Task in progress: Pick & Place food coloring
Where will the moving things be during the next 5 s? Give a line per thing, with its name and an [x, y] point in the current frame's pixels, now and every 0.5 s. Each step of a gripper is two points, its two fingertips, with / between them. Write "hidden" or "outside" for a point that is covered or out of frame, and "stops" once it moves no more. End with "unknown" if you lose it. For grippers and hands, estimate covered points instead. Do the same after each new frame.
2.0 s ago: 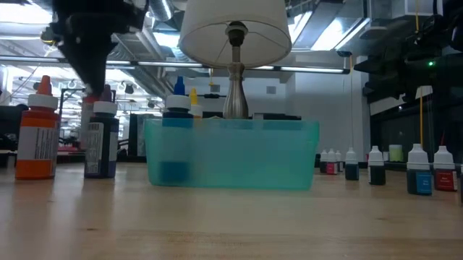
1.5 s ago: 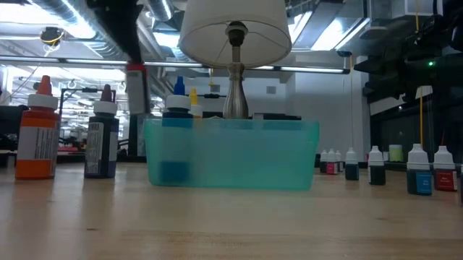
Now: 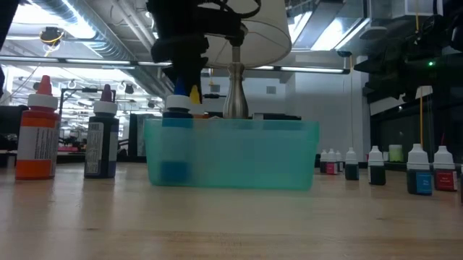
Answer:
purple food coloring bottle: [103, 135] [103, 135] [103, 135] [103, 135] [103, 135] [103, 135] [103, 135] [103, 135] [106, 132] [114, 126] [153, 95]
robot's left gripper: [201, 105]/[201, 109] [198, 107]/[199, 112] [193, 75]/[199, 77] [136, 63]/[152, 61] [110, 73]/[127, 71] [103, 97]/[119, 100] [98, 111]/[113, 115] [106, 113]/[118, 118] [106, 114]/[111, 116] [118, 105]/[123, 106] [154, 76]/[160, 75]

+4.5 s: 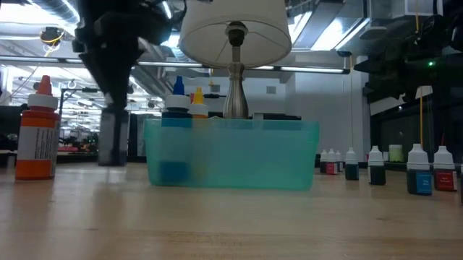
purple food coloring bottle: [114, 126] [153, 95] [176, 81] [196, 95] [187, 130] hidden hidden hidden hidden hidden hidden
robot's left gripper: [118, 105]/[123, 106] [154, 76]/[160, 75] [175, 64]/[181, 63] [195, 73]/[199, 74] [198, 101]/[201, 104] [195, 103]/[198, 106] [195, 104]/[199, 107] [196, 103]/[199, 108] [169, 71]/[181, 71] [88, 67]/[108, 64] [30, 93]/[52, 96]

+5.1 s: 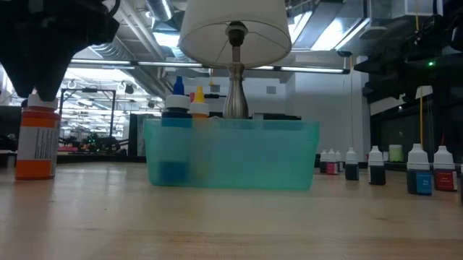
orange food coloring bottle: [39, 131] [39, 131] [39, 131] [83, 109] [138, 76] [165, 68] [171, 78] [178, 88] hidden hidden hidden
robot's left gripper: [28, 97]/[49, 100] [43, 109]/[56, 111] [42, 109]/[46, 110] [88, 90]/[92, 88] [137, 54]/[142, 52] [162, 47]/[164, 47] [171, 56]/[167, 58] [182, 74]/[174, 77] [201, 87]/[191, 91] [207, 106]/[198, 110] [204, 118]/[194, 122]

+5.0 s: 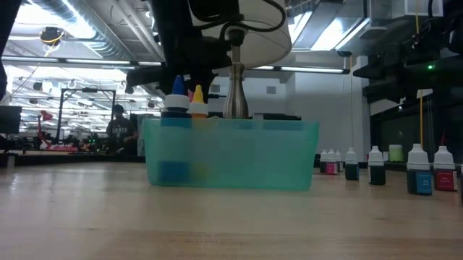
robot's left gripper: [204, 118]/[194, 122] [204, 119]/[193, 123] [203, 118]/[191, 124] [203, 108]/[186, 116] [178, 79]/[163, 66] [122, 73]/[97, 53] [117, 80]/[98, 47] [122, 71]/[104, 41] [124, 64]/[100, 30] [126, 73]/[115, 50] [125, 79]/[120, 59]

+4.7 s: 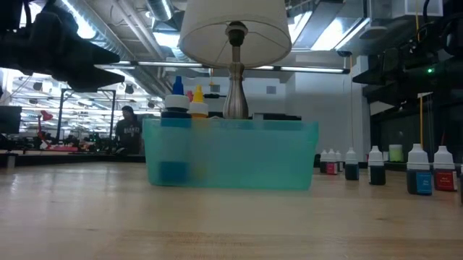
robot's right gripper: [358, 84]/[371, 100] [358, 84]/[371, 100] [358, 83]/[371, 100] [359, 85]/[374, 104] [358, 83]/[372, 104] [363, 54]/[384, 69] [343, 57]/[368, 67] [333, 90]/[362, 93] [324, 118]/[352, 121] [323, 148]/[357, 153] [323, 161]/[355, 163]

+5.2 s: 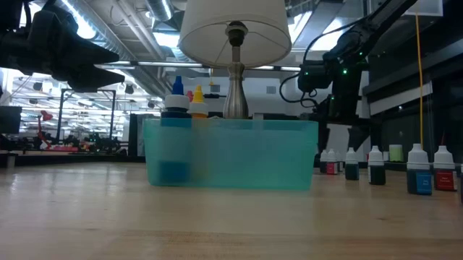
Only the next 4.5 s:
small dark white-capped dropper bottle: [339, 162] [339, 162] [339, 162] [339, 162] [349, 152] [370, 134] [388, 139] [378, 119] [323, 101] [296, 90]
robot's right gripper: [325, 161]/[354, 163] [331, 161]/[349, 162] [335, 161]/[346, 162] [340, 162]/[345, 162] [350, 150]/[356, 150] [370, 131]/[374, 132] [391, 136]/[394, 137] [378, 111]/[381, 112] [321, 91]/[324, 93] [295, 77]/[298, 80]

